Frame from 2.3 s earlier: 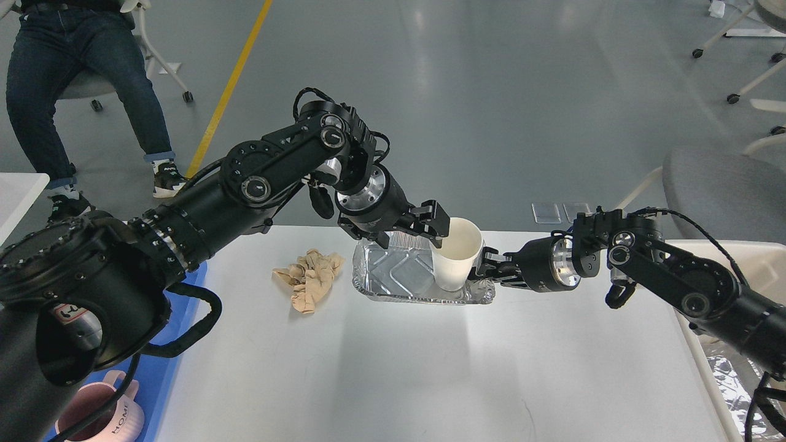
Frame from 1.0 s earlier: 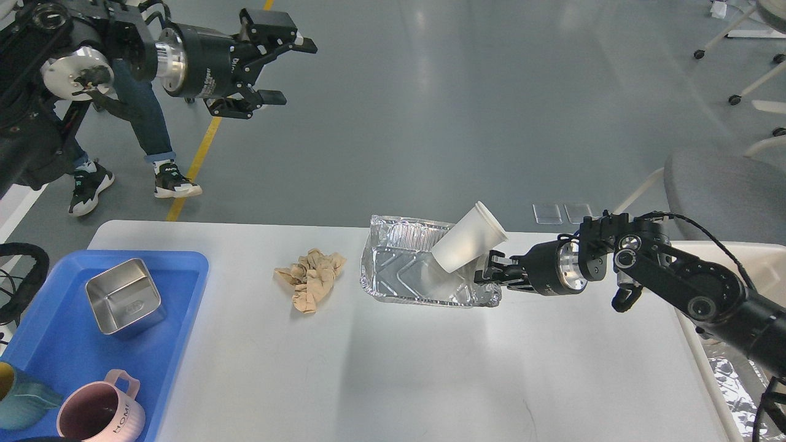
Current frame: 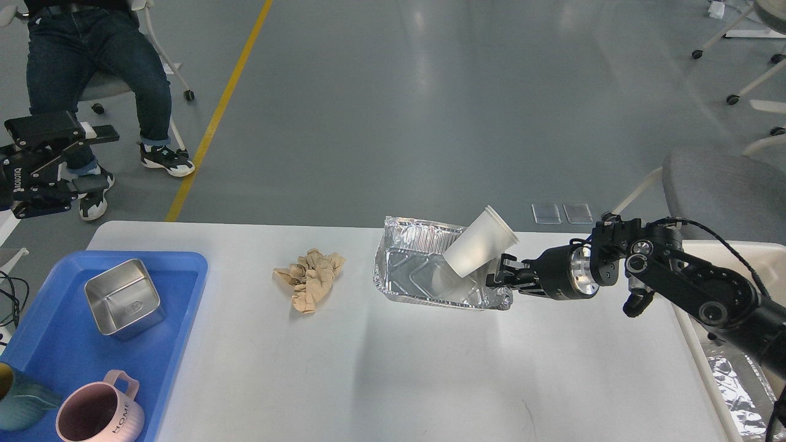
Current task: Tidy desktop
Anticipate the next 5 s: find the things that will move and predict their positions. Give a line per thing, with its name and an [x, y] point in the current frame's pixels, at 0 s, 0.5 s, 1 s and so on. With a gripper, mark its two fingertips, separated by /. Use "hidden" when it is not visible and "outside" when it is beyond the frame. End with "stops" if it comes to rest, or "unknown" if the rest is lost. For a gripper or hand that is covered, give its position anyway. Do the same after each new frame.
aluminium foil tray: [440, 265] [440, 265] [438, 264] [436, 267] [438, 273] [438, 280] [437, 283] [438, 284] [440, 287] stops
white paper cup: [479, 242] [479, 242] [477, 244] [472, 247] [474, 254] [474, 262] [474, 264] [474, 266] [477, 270] stops
crumpled brown paper: [309, 280] [309, 280] [309, 280] [309, 280] [309, 280] [309, 280] [309, 280] [310, 280] [309, 282] [298, 273] [244, 227]
robot's left gripper: [127, 122]/[118, 167] [25, 168]/outside outside [120, 159]/[74, 180] [265, 229]/[220, 237] [308, 238]/[265, 246] [319, 260]/[278, 271] [318, 271]/[285, 279] [313, 288]/[299, 291] [304, 297]/[304, 297] [256, 242]/[256, 242]
robot's right gripper: [483, 279]/[483, 279] [485, 278]/[485, 278] [484, 275]/[484, 275] [479, 279]/[479, 279] [481, 287]/[481, 287] [482, 292]/[482, 292] [482, 297]/[482, 297] [481, 298]/[481, 298] [481, 301]/[481, 301] [487, 302]/[487, 302] [488, 301]/[488, 301]

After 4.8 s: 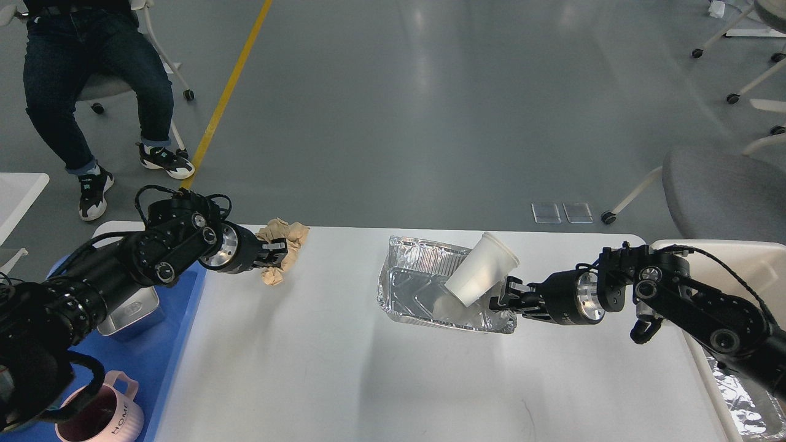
aluminium foil tray: [445, 287] [443, 286] [441, 282] [439, 278] [436, 269] [435, 266] [437, 262] [439, 263] [446, 260] [490, 238] [606, 220]
white paper cup: [481, 269] [480, 269] [479, 266] [478, 263] [476, 253] [476, 250] [480, 244] [483, 246] [491, 244] [538, 230] [668, 224]
crumpled brown paper: [280, 249] [167, 181] [268, 176] [371, 171] [444, 190] [432, 230] [418, 260] [418, 261] [426, 257] [475, 233] [598, 213]
robot's left gripper: [279, 267]/[279, 267] [175, 201]/[175, 201] [171, 119]/[171, 119] [387, 132]/[387, 132] [433, 199]/[432, 199] [421, 240]/[418, 240] [418, 261]/[390, 259] [403, 194]/[357, 200] [388, 52]/[377, 109] [264, 67]/[307, 110] [229, 140]/[273, 171]
robot's right gripper: [487, 301]/[487, 301] [487, 301]/[487, 301] [484, 299]/[484, 299] [482, 290]/[482, 290] [480, 284]/[480, 284] [480, 280]/[480, 280] [481, 273]/[481, 273] [484, 275]/[484, 275] [484, 280]/[484, 280] [521, 262]/[521, 262] [641, 253]/[641, 253]

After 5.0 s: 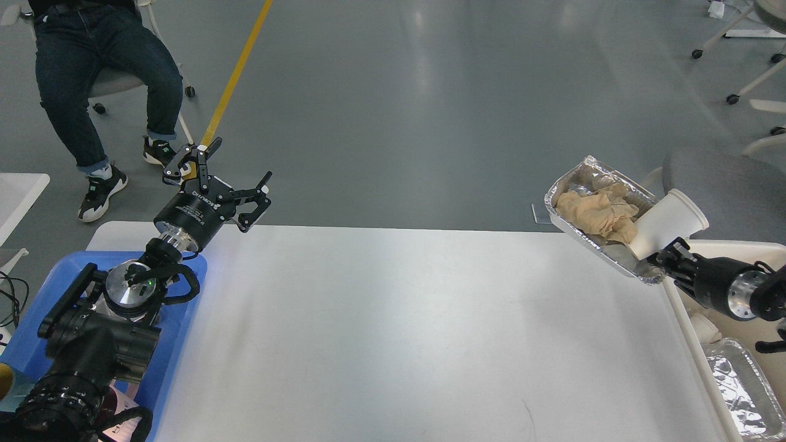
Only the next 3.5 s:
aluminium foil tray: [605, 220] [690, 247] [763, 292] [758, 333] [751, 375] [749, 392] stops
white paper cup: [667, 223] [749, 261] hidden hidden [745, 404] [748, 410] [748, 410] hidden
crumpled brown paper: [597, 212] [682, 238] [756, 287] hidden hidden hidden hidden hidden
robot's left gripper: [229, 140]/[274, 171] [204, 137]/[252, 164] [209, 147]/[256, 174] [207, 148]/[254, 176] [205, 148]/[252, 176] [193, 148]/[239, 179] [191, 145]/[236, 178] [205, 147]/[249, 180]
robot's right gripper: [640, 253]/[640, 253] [730, 286]/[730, 286] outside outside outside outside [732, 181]/[722, 228] [567, 152]/[546, 196]

